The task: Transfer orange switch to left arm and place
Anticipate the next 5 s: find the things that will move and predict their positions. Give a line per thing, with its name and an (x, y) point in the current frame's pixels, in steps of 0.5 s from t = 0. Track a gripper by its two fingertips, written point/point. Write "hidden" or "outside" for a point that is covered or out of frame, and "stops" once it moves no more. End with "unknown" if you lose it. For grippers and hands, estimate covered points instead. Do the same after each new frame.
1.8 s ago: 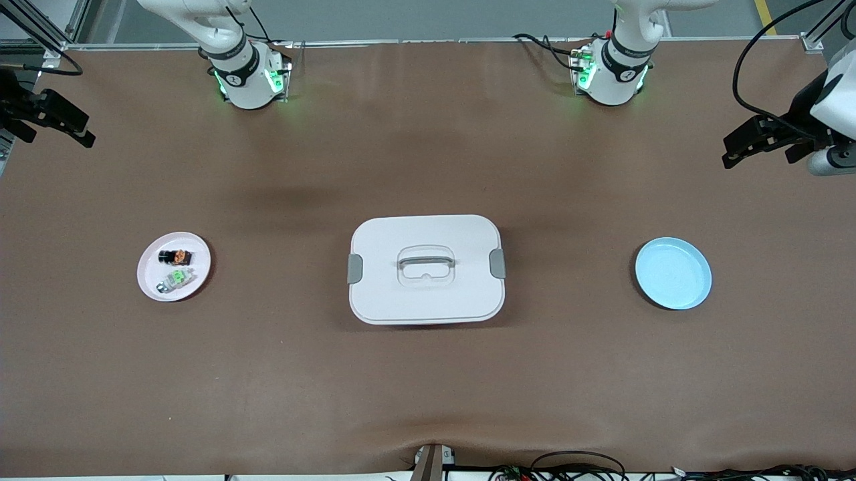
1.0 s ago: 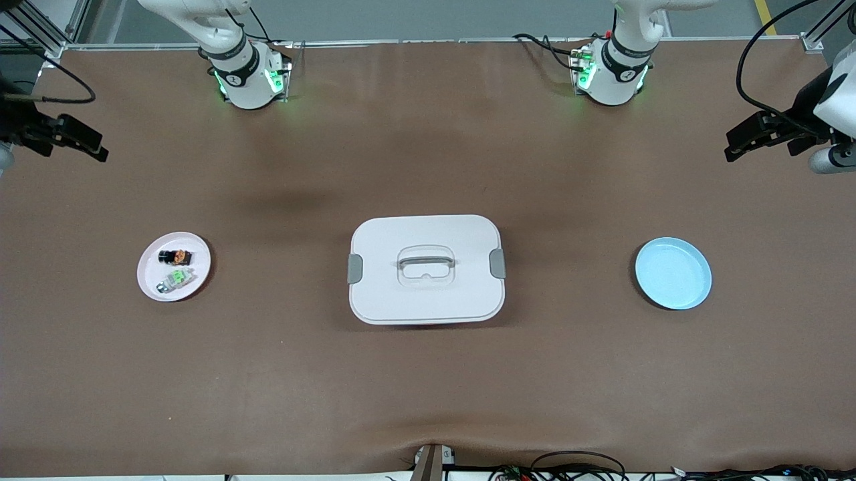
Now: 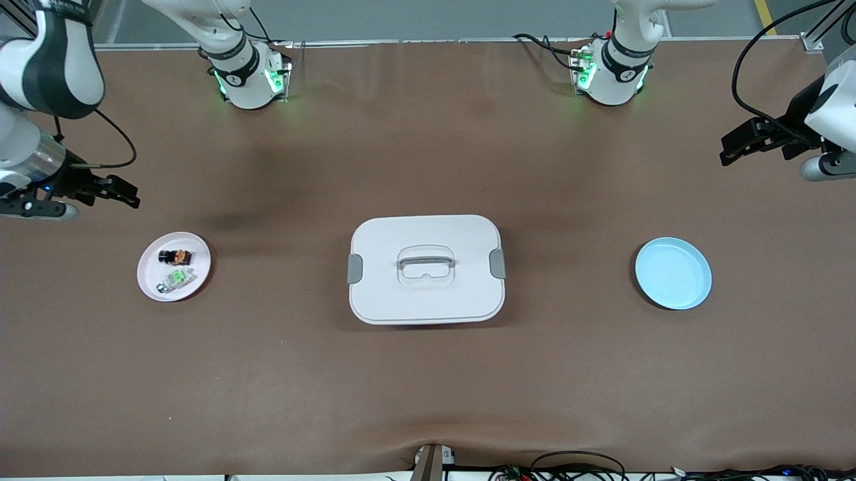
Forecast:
robot's right gripper: (96, 204)/(138, 205) (118, 219)/(157, 219) (140, 224)/(177, 224) (153, 238)/(187, 238) (155, 245)/(189, 246) (158, 250)/(191, 250) (162, 251)/(195, 251) (165, 252)/(198, 252) (170, 254)/(194, 253) (169, 254)/(194, 254) (162, 248)/(188, 246)

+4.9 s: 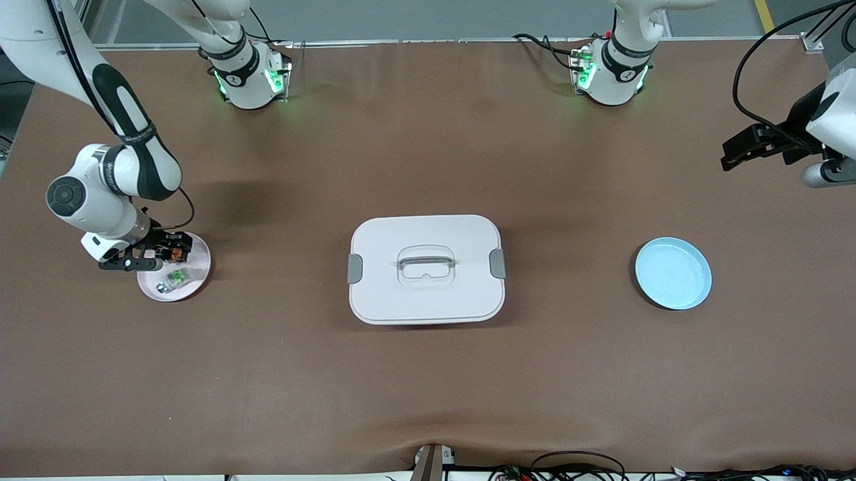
orange and black switch: (171, 253) (161, 236) (170, 212) (213, 182) (294, 152) (376, 137) (433, 149) (476, 158) (485, 165) stops
robot's left gripper: (726, 166)/(783, 160) (723, 166)/(780, 161) (716, 170)/(773, 165) (701, 176)/(754, 173) (654, 178)/(698, 183) (622, 191)/(658, 200) (584, 176)/(617, 185) (546, 145)/(579, 158) (523, 132)/(552, 146) (511, 135)/(538, 148) (502, 143)/(527, 154)
robot's right gripper: (165, 251)/(190, 250) (153, 233)/(180, 231) (156, 203)/(187, 204) (195, 168)/(226, 174) (293, 124)/(323, 138) (397, 101)/(421, 121) (457, 108)/(475, 133) (494, 124)/(507, 152) (507, 130)/(518, 159) stops

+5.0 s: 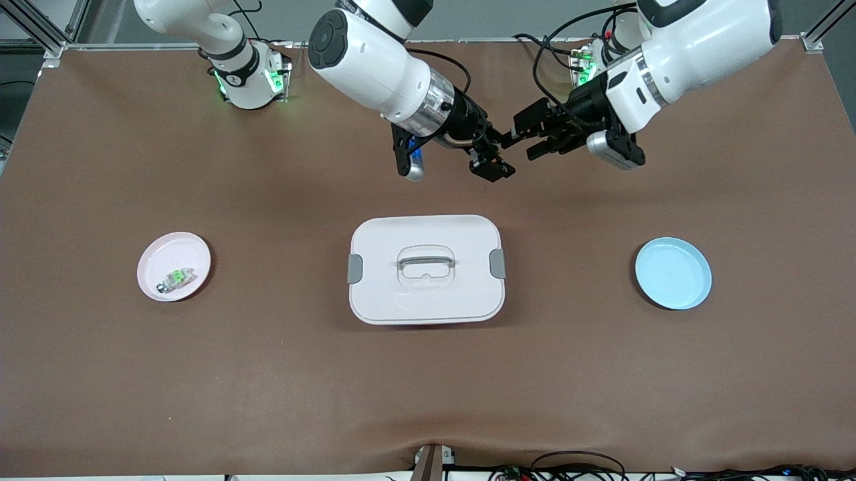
orange and black switch: (490, 168) (490, 168) (489, 169) (488, 170) (493, 173) (520, 191) (592, 214) (665, 230) (694, 240) (702, 262) (685, 270)
robot's left gripper: (501, 144)/(526, 155) (487, 152)/(510, 162) (482, 161)/(496, 167) (483, 164)/(494, 168) (485, 167)/(496, 171) (508, 186)/(520, 189) (591, 215)/(604, 216) (658, 225)/(671, 228) (685, 233)/(698, 241) (703, 254)/(713, 265) (684, 266)/(690, 278)
robot's right gripper: (508, 130)/(519, 159) (508, 130)/(519, 159) (508, 130)/(518, 160) (507, 131)/(518, 160) (506, 126)/(519, 162) (506, 124)/(520, 163) (481, 87)/(505, 122) (388, 65)/(424, 87) (245, 94)/(288, 104) (114, 130)/(159, 131) (54, 144)/(103, 144)

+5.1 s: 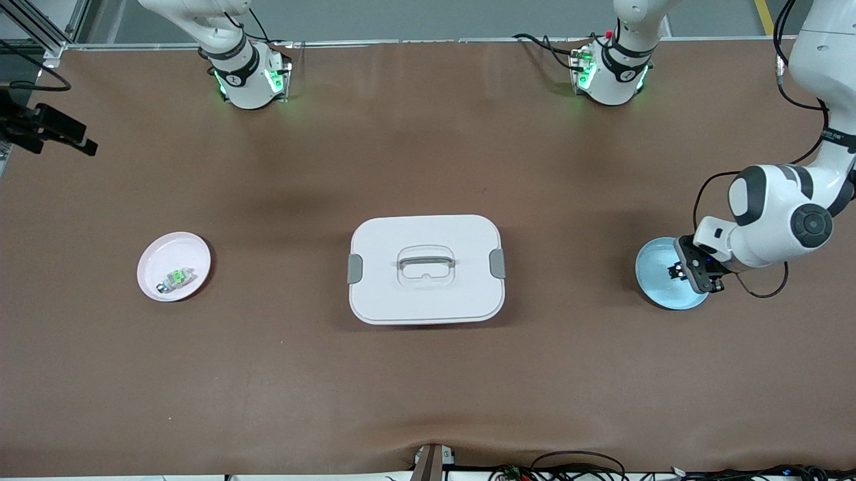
robot's left gripper: (680, 266)/(686, 278) (674, 262)/(682, 280) (676, 262)/(695, 296) (677, 260)/(714, 286) (670, 260)/(718, 269) (696, 253)/(748, 254) (725, 221)/(786, 220) (731, 160)/(789, 159) (718, 130)/(777, 131) (723, 131)/(782, 132) (727, 138)/(787, 138)
robot's right gripper: (45, 149)/(95, 149) (35, 159)/(87, 159) (27, 159)/(82, 161) (21, 160)/(77, 162) stops

